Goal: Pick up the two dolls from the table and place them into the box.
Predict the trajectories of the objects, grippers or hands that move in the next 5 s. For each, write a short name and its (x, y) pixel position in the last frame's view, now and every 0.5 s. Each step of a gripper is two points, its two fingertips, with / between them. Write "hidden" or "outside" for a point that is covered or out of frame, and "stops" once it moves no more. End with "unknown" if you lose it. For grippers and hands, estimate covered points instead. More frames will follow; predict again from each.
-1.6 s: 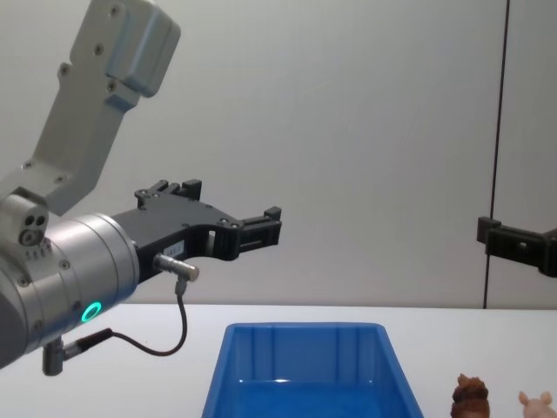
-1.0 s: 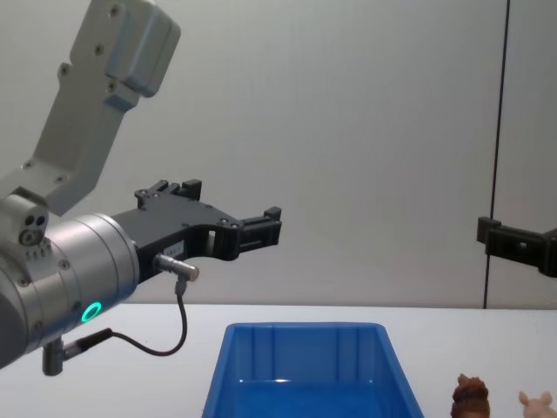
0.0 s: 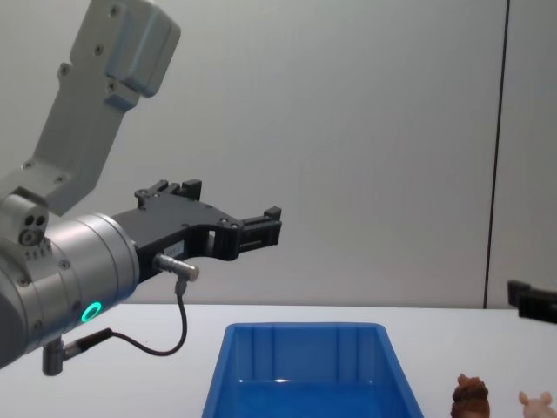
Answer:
pink toy pig: (540, 408) (540, 408) (540, 408) (540, 408) (540, 408) (538, 389) (505, 335) (450, 268) (342, 313) hidden hidden
right gripper: (513, 293)/(555, 271) (523, 354)/(555, 331) (533, 415)/(555, 392) outside outside (536, 407)/(555, 393) (500, 364)/(526, 351) (439, 293)/(474, 281) (330, 314)/(367, 296) (294, 328)/(359, 297) (356, 324)/(428, 297)

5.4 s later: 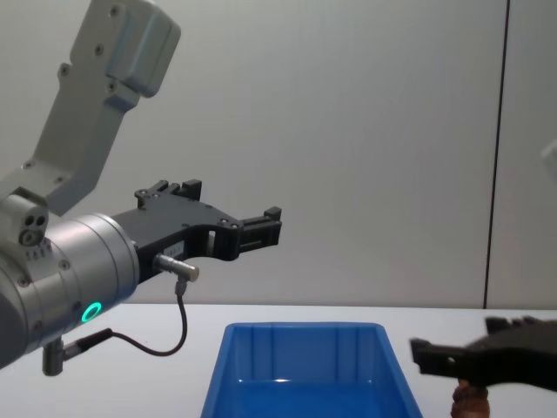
brown toy lion: (471, 400) (471, 400) (471, 400) (471, 400) (457, 399) (467, 351) (421, 305) (346, 395) (341, 402) stops
left gripper: (195, 189)/(275, 219) (195, 189)/(275, 219) (195, 189)/(275, 219) (195, 189)/(275, 219) (195, 189)/(275, 219) (195, 189)/(275, 219) (195, 189)/(275, 219) (195, 189)/(275, 219) (195, 189)/(275, 219) (194, 190)/(274, 222) (158, 216)/(238, 251)
right gripper: (417, 350)/(493, 327) (454, 397)/(531, 374) (453, 416)/(528, 410) outside outside (468, 381)/(498, 369) (420, 314)/(452, 301) (348, 314)/(384, 298) (349, 321)/(410, 295) (395, 319)/(464, 292) (422, 318)/(491, 290)

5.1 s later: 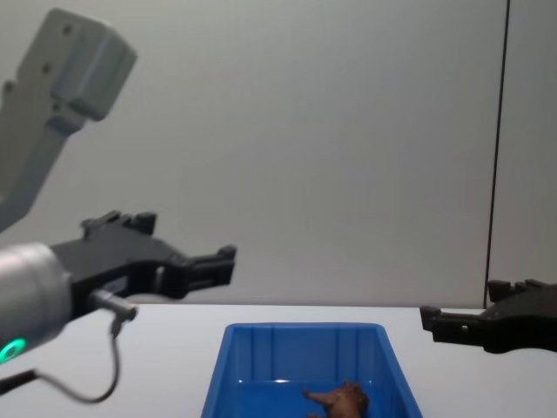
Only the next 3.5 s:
left gripper: (149, 222)/(229, 259) (76, 303)/(159, 343) (60, 368)/(139, 406) outside outside outside outside (253, 251)/(298, 287)

